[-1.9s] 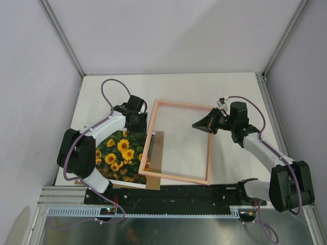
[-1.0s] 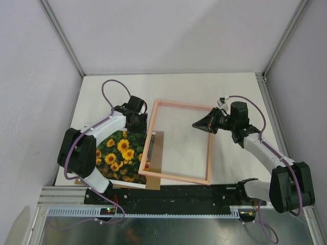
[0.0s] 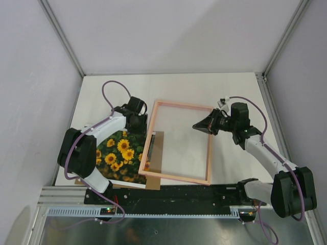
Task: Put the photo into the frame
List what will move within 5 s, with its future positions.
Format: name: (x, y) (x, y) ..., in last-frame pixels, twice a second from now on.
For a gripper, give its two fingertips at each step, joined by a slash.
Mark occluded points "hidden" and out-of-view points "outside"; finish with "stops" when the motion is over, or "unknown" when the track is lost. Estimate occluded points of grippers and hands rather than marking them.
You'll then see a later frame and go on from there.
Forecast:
robot's left gripper: (137, 134)/(145, 134) (137, 135)/(145, 135) (137, 135)/(145, 135) (137, 135)/(145, 135) (138, 137)/(146, 137) (139, 140)/(147, 140) stops

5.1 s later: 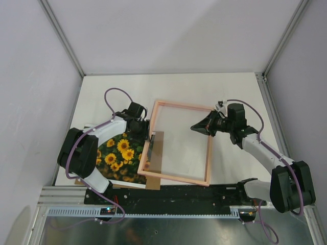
robot's left gripper: (141, 141)/(149, 141) (142, 141)/(150, 141) (142, 141)/(149, 141) (137, 135)/(144, 134) stops
robot's right gripper: (191, 128)/(191, 128) (191, 129)/(191, 129) (190, 128)/(190, 128) (189, 128)/(189, 128) (189, 129)/(189, 129) (187, 128)/(187, 128) (187, 129)/(187, 129) (188, 130)/(188, 130) (187, 132)/(187, 132) (187, 133)/(187, 133) (188, 135)/(188, 135)

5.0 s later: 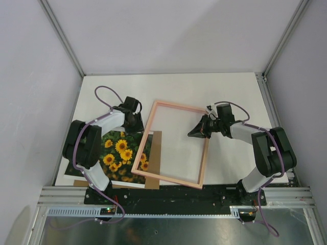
robot's left gripper: (135, 135)/(143, 133) (137, 132)/(146, 130) (140, 130)/(148, 129) (139, 131)/(146, 131) (139, 130)/(146, 130) (139, 130)/(146, 130) (139, 130)/(146, 130) (139, 130)/(146, 130) (138, 127)/(147, 127) (137, 129)/(145, 129) (140, 131)/(146, 131)
robot's right gripper: (188, 135)/(188, 135) (188, 135)/(188, 135) (187, 135)/(187, 135) (187, 135)/(187, 135) (187, 134)/(188, 135) (189, 131)/(193, 136) (198, 131)/(202, 137) (207, 132)/(212, 137) (203, 140)/(210, 143) (203, 144)/(209, 146) (203, 145)/(207, 146)

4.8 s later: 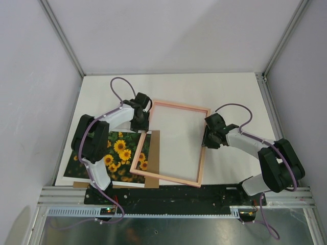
pink wooden picture frame: (173, 141) (174, 141) (178, 140) (188, 134) (199, 129) (206, 125) (209, 123) stops
clear glazing sheet: (173, 141) (174, 141) (178, 140) (188, 134) (199, 129) (206, 125) (209, 123) stops
robot's left gripper: (138, 131)/(146, 132) (143, 131)/(146, 131) (148, 130)/(149, 130) (160, 126)/(161, 126) (167, 126)/(168, 125) (174, 122)/(175, 121) (179, 119)/(180, 119) (178, 117)/(184, 116) (145, 116)/(154, 112) (104, 130)/(110, 123) (86, 136)/(92, 128)
robot's right gripper: (203, 145)/(208, 146) (204, 145)/(206, 146) (208, 145)/(210, 145) (220, 136)/(222, 136) (219, 119)/(228, 122) (219, 113)/(229, 117) (218, 112)/(229, 116) (213, 113)/(224, 116) (195, 117)/(206, 119) (164, 132)/(174, 132) (154, 136)/(163, 136)

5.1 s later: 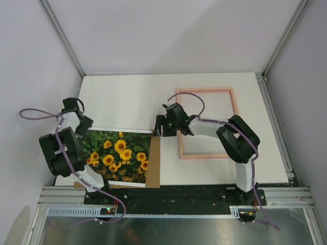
sunflower photo: (110, 155) (110, 155) (110, 155) (110, 155) (110, 155) (108, 155) (109, 156) (109, 156) (111, 154) (118, 149) (128, 128)
robot's left gripper: (84, 136)/(89, 128) (75, 136)/(81, 129) (77, 136)/(83, 128) (84, 133)/(90, 125) (84, 132)/(91, 125) (85, 132)/(91, 124) (85, 131)/(92, 124) (85, 131)/(92, 124) (86, 131)/(93, 124) (90, 124)/(98, 114) (103, 109)/(109, 95)
robot's right gripper: (153, 136)/(162, 136) (150, 135)/(159, 135) (149, 135)/(158, 135) (147, 133)/(156, 133) (143, 131)/(152, 131) (142, 131)/(149, 133) (142, 134)/(148, 137) (140, 135)/(144, 137) (139, 140)/(141, 141) (143, 135)/(143, 135) (147, 116)/(147, 116)

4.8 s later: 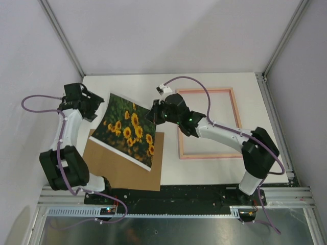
sunflower photo: (127, 130) (132, 126) (133, 128) (134, 130) (140, 116) (157, 97) (191, 91) (193, 112) (199, 121) (207, 121) (211, 121)
robot's left gripper: (96, 114)/(103, 102) (113, 99)/(117, 85) (114, 106)/(117, 94) (119, 107)/(121, 101) (121, 96)/(121, 96) (141, 72)/(141, 72) (195, 72)/(195, 72) (171, 101)/(171, 101) (178, 111)/(178, 111) (185, 114)/(185, 114) (189, 112)/(189, 112)
robot's right gripper: (146, 117)/(146, 117) (144, 118)/(144, 118) (139, 123)/(139, 123) (141, 121)/(141, 121) (146, 117)/(154, 109) (193, 99)/(211, 94) (240, 90)/(256, 98) (230, 99)/(243, 106) (227, 103)/(241, 111) stops

